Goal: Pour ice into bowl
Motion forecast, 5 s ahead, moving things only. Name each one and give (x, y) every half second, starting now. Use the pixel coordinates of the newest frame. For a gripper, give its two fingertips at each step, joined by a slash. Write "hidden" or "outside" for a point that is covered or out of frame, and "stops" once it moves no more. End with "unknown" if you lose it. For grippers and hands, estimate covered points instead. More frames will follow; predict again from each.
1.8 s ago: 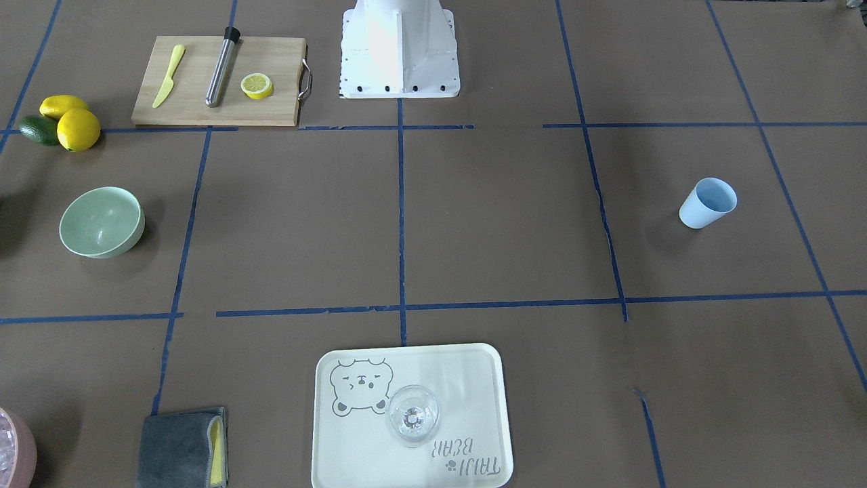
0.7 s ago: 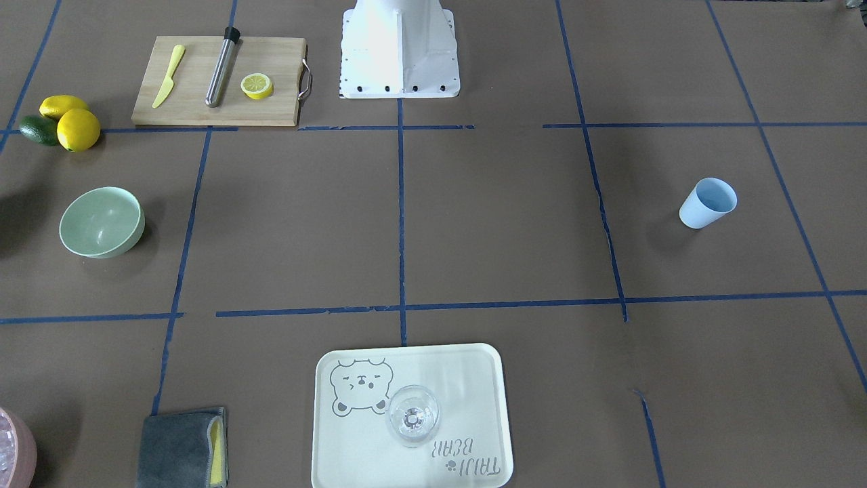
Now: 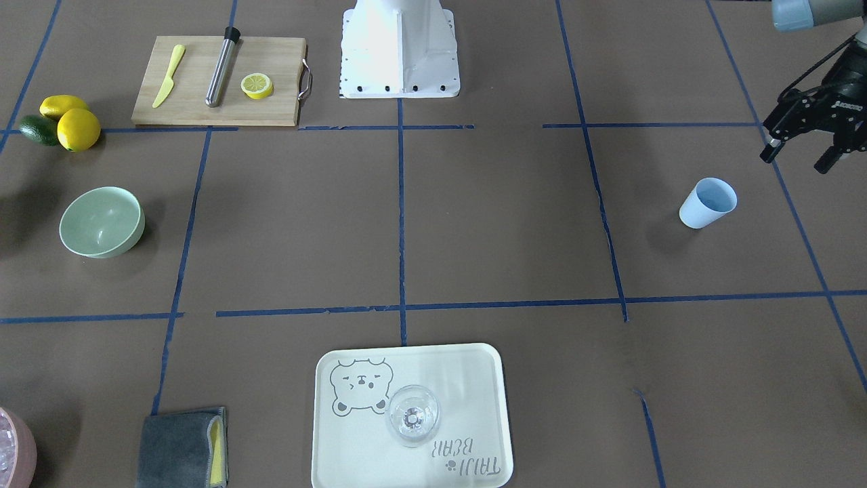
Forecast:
green bowl: (102, 222) (102, 222) (102, 222) (102, 222) (103, 217) (104, 210) (153, 205) (218, 200) (303, 192) (392, 182) (447, 183)
robot's left gripper: (818, 170)/(767, 160) (809, 147)/(762, 141) (803, 151)/(757, 151) (805, 152)/(758, 154) (805, 152)/(758, 154) (790, 155)/(743, 157) (749, 153)/(706, 156) (728, 157)/(688, 160) (727, 171)/(687, 175) (718, 186)/(679, 190) (718, 191)/(678, 196)
robot's right gripper: outside (23, 226)/outside (92, 217)/(47, 216) (103, 217)/(61, 217) (90, 213)/(75, 213) (79, 212)/(77, 212) (93, 212)/(91, 213) (180, 203)/(178, 203) (290, 174)/(288, 174) (367, 162)/(365, 161) (431, 185)/(428, 184)

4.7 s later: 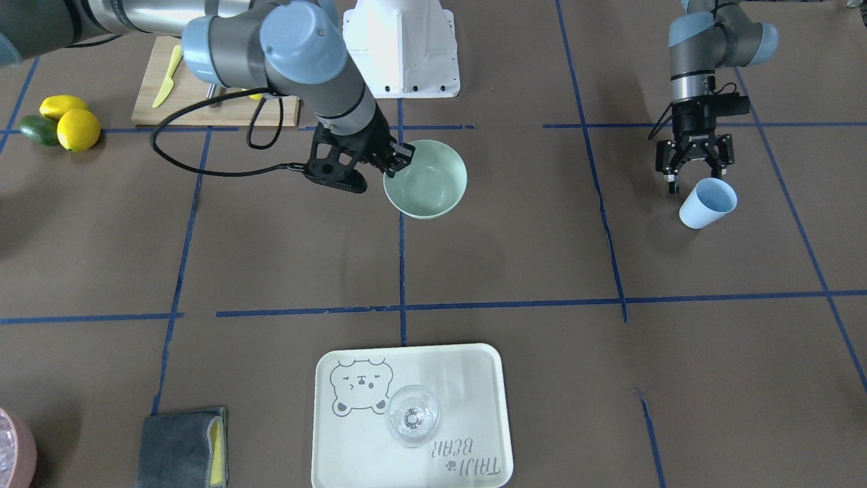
green bowl: (425, 179) (460, 185) (494, 191) (510, 193) (519, 193) (523, 188) stops
robot's left gripper: (716, 189)/(676, 194) (721, 192)/(681, 198) (728, 195)/(689, 201) (732, 197)/(693, 204) (730, 202)/(690, 209) (730, 212)/(690, 220) (739, 219)/(698, 227) (742, 220)/(701, 229) (734, 225)/(702, 232) (736, 224)/(702, 231) (728, 213)/(690, 217)
robot's right gripper: (393, 173)/(391, 172) (441, 187)/(439, 186) (461, 186)/(459, 185) (480, 191)/(478, 190) (485, 188)/(483, 187) (488, 182)/(486, 182) (493, 177)/(491, 177) (500, 179)/(491, 178) (521, 186)/(479, 180) (534, 182)/(486, 176) (502, 181)/(452, 174)

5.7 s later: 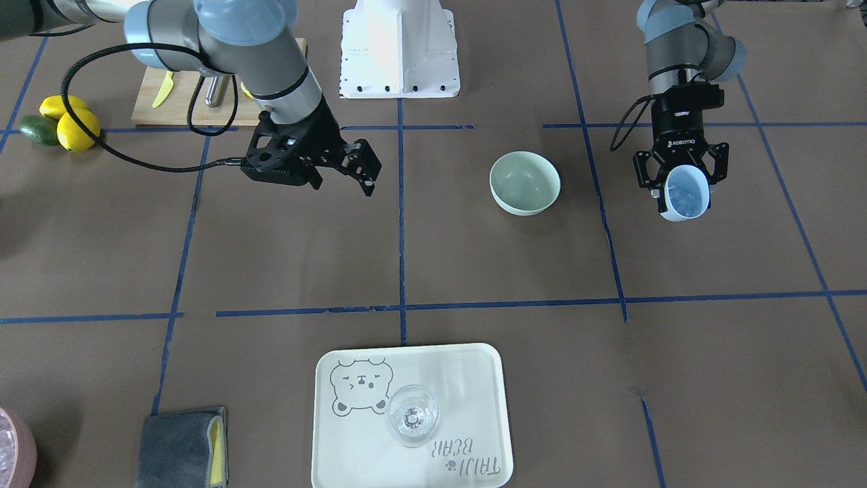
light blue cup: (684, 192) (645, 177) (630, 168) (613, 167) (595, 168) (577, 169) stops
ice cubes: (683, 198) (645, 181) (630, 172) hidden hidden hidden hidden hidden hidden hidden (516, 190)
robot's left gripper: (705, 209)/(666, 212) (666, 196)/(627, 196) (649, 186)/(610, 186) (625, 189)/(588, 192) (586, 181)/(552, 184) (586, 182)/(558, 187) (588, 183)/(567, 189) (585, 180)/(573, 187) (584, 180)/(580, 187) stops
robot's right gripper: (369, 192)/(322, 186) (304, 201)/(252, 197) (265, 208)/(212, 206) (260, 212)/(206, 209) (258, 213)/(204, 211) (261, 213)/(207, 211) (264, 211)/(210, 210) (271, 210)/(218, 209) (274, 209)/(221, 207) (278, 208)/(225, 207) (281, 207)/(229, 205)

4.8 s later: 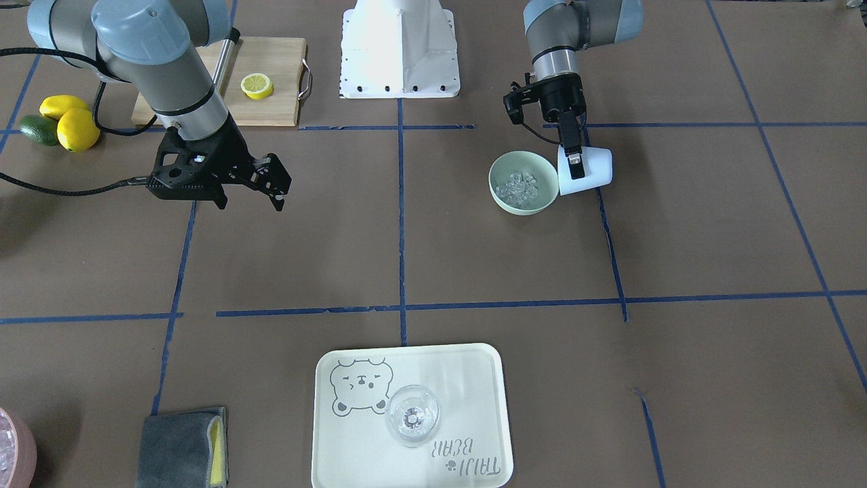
light blue cup: (584, 169) (578, 168) (572, 167) (566, 165) (557, 161) (549, 157) (601, 164) (654, 170) (706, 176) (711, 186) (717, 196)
robot's left gripper: (580, 179)/(581, 186) (580, 179)/(581, 186) (582, 177)/(574, 186) (580, 178)/(557, 184) (571, 177)/(539, 179) (567, 175)/(531, 174) (581, 173)/(545, 171) (666, 176)/(629, 175) (724, 191)/(689, 191) (742, 206)/(709, 205) (738, 214)/(705, 213)
robot's right gripper: (279, 207)/(227, 206) (288, 205)/(236, 204) (293, 203)/(241, 202) (298, 200)/(247, 200) (301, 198)/(250, 197) (303, 198)/(252, 197) (321, 196)/(270, 195) (361, 189)/(312, 188) (432, 192)/(386, 190) (479, 187)/(433, 185) (504, 187)/(458, 184)

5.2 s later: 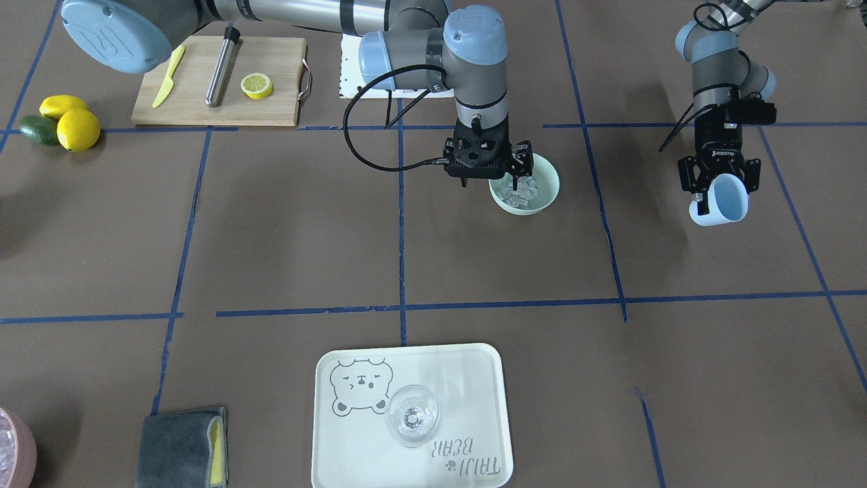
green bowl: (524, 183) (524, 183) (524, 183) (524, 183) (524, 182) (524, 182) (515, 182) (497, 184) (479, 186) (424, 192) (324, 202)
ice cubes: (518, 192) (518, 192) (518, 192) (518, 192) (518, 191) (518, 189) (509, 190) (492, 192) (475, 195) (424, 201) (329, 212)
robot's left gripper: (738, 216)/(705, 215) (735, 220)/(703, 220) (736, 222)/(703, 221) (737, 221)/(703, 221) (742, 217)/(696, 217) (740, 217)/(693, 216) (746, 219)/(697, 217) (764, 210)/(712, 206) (792, 214)/(737, 212) (838, 232)/(774, 232) (865, 246)/(798, 244)
robot's right gripper: (513, 187)/(467, 184) (516, 183)/(470, 181) (516, 181)/(470, 179) (514, 188)/(469, 186) (512, 185)/(469, 183) (499, 187)/(482, 187) (495, 183)/(493, 183) (501, 177)/(499, 178) (481, 181)/(478, 181) (387, 207)/(385, 207) (294, 224)/(291, 224)

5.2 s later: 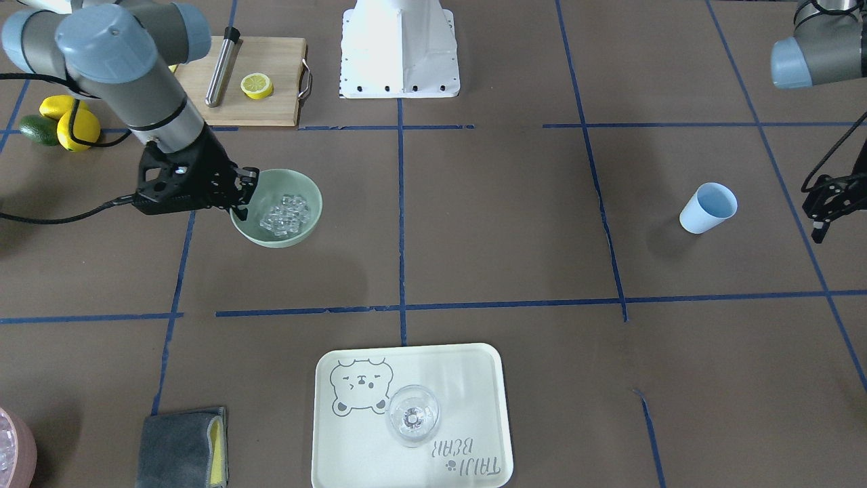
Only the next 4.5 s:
green bowl: (276, 207) (177, 207) (107, 209) (96, 214) (86, 219) stops
ice cubes: (283, 217) (189, 214) (123, 215) (111, 219) (99, 224) stops
robot's left gripper: outside/(818, 239) outside outside outside outside outside outside outside outside outside
robot's right gripper: (246, 217)/(243, 218) (139, 209)/(136, 209) (76, 220)/(74, 220) (59, 222)/(54, 223) (51, 220)/(14, 223) outside outside outside outside outside

